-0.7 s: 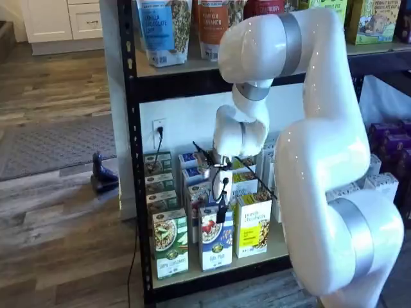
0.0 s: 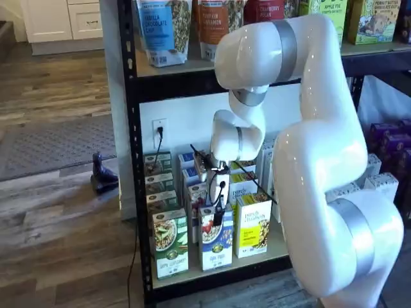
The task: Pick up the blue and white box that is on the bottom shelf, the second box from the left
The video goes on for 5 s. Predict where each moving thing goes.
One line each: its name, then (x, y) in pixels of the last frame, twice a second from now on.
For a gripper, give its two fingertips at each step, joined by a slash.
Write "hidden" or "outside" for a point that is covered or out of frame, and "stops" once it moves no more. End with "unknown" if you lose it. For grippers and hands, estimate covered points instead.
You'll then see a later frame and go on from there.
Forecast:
robot gripper: (217, 225)/(216, 222) (217, 223)/(215, 217) (216, 220)/(214, 212) (217, 223)/(213, 211) (218, 228)/(212, 213) (218, 232)/(212, 216) (218, 235)/(212, 219) (217, 235)/(213, 222) (217, 234)/(214, 223) (219, 235)/(215, 224) (221, 234)/(217, 223)

